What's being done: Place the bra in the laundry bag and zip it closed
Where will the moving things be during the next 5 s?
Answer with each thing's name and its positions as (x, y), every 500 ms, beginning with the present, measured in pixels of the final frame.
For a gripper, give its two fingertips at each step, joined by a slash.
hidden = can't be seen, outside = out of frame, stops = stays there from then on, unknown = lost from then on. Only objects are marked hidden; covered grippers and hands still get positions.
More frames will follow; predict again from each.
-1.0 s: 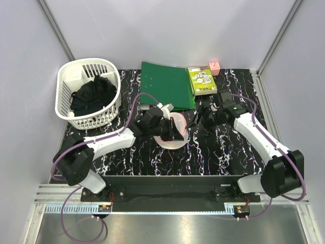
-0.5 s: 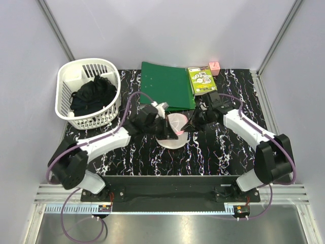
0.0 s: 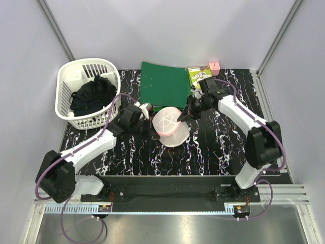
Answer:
white mesh laundry bag with pink zipper: (171, 127) (175, 128) (177, 130) (175, 130) (185, 132) (190, 134) (178, 135) (175, 139) (174, 139) (176, 140) (178, 142)
robot's left gripper: (160, 137)/(160, 137) (180, 135)/(180, 135) (185, 136)/(185, 136) (162, 133)/(162, 133) (178, 136)/(178, 136) (186, 134)/(186, 134) (174, 127)/(174, 127) (182, 137)/(182, 137) (173, 140)/(173, 140) (160, 136)/(167, 136) (148, 148)/(158, 149)
robot's right gripper: (178, 121)/(178, 121) (185, 120)/(200, 128) (182, 125)/(189, 133) (187, 127)/(187, 127) (181, 114)/(192, 122) (201, 126)/(216, 134) (191, 122)/(202, 134) (181, 129)/(185, 140) (183, 133)/(183, 133) (183, 124)/(193, 132) (197, 140)/(209, 147)

